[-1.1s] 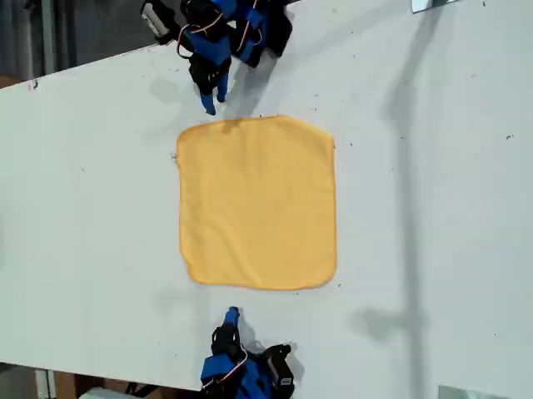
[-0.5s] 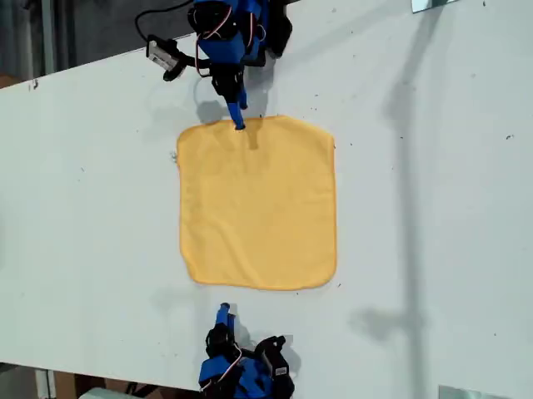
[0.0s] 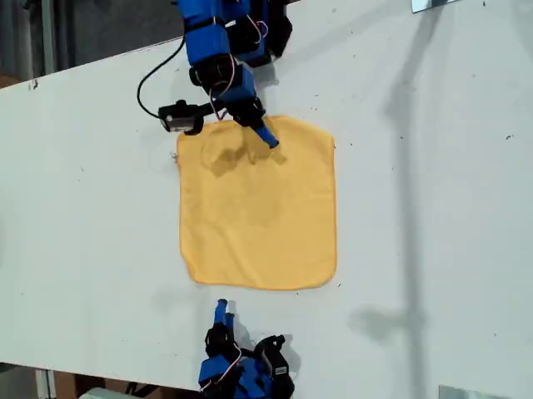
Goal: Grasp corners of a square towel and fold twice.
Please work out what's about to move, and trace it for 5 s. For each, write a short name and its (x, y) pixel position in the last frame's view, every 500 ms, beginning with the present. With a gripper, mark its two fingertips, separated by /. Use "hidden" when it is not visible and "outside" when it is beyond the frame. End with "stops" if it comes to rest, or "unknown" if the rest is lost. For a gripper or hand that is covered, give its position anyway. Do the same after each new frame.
yellow towel: (257, 203) (257, 203) (257, 202) (254, 201) (254, 201) (254, 201) (254, 201) (244, 204) (220, 204) (193, 203) (189, 202)
robot's left gripper: (228, 310)/(225, 301) (228, 310)/(225, 302) (228, 310)/(225, 302) (246, 300)/(244, 294) (287, 285)/(288, 272) (317, 282)/(316, 267) (320, 270)/(320, 270) (297, 258)/(297, 258) (234, 262)/(234, 262) (166, 280)/(166, 280) (159, 280)/(159, 280)
robot's right gripper: (264, 118)/(255, 91) (295, 113)/(281, 87) (300, 124)/(291, 107) (299, 129)/(299, 129) (300, 131)/(299, 131) (300, 132)/(300, 132) (302, 133)/(301, 133) (279, 139)/(279, 139) (212, 144)/(212, 144) (155, 142)/(155, 142) (160, 145)/(160, 144)

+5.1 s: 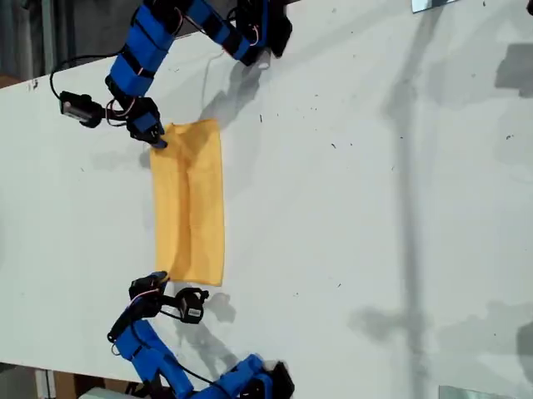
yellow towel: (189, 202) (199, 202) (201, 202) (202, 203) (202, 202) (202, 202) (203, 179) (203, 180) (201, 198) (200, 207) (201, 211)
robot's left gripper: (162, 278)/(162, 278) (189, 280)/(189, 279) (203, 276)/(203, 276) (207, 280)/(206, 265) (204, 294)/(202, 281) (211, 314)/(207, 304) (222, 316)/(218, 308) stops
robot's right gripper: (160, 142)/(160, 142) (188, 140)/(188, 139) (198, 135)/(198, 134) (203, 129)/(205, 99) (190, 118)/(195, 89) (195, 124)/(196, 97) (201, 111)/(201, 110) (187, 127)/(187, 126) (169, 174)/(169, 174) (174, 216)/(174, 216) (172, 220)/(172, 203)

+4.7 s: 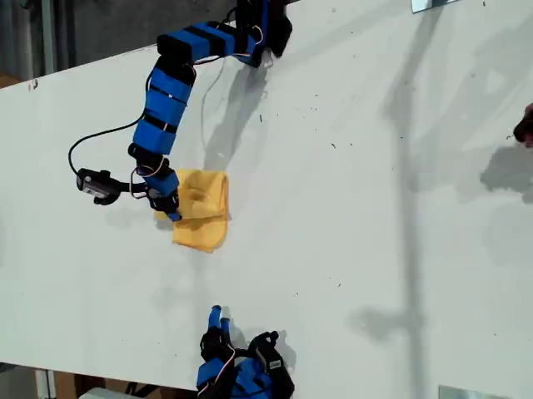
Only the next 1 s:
robot's right gripper: (172, 219)/(173, 218) (172, 218)/(171, 200) (186, 157)/(189, 140)

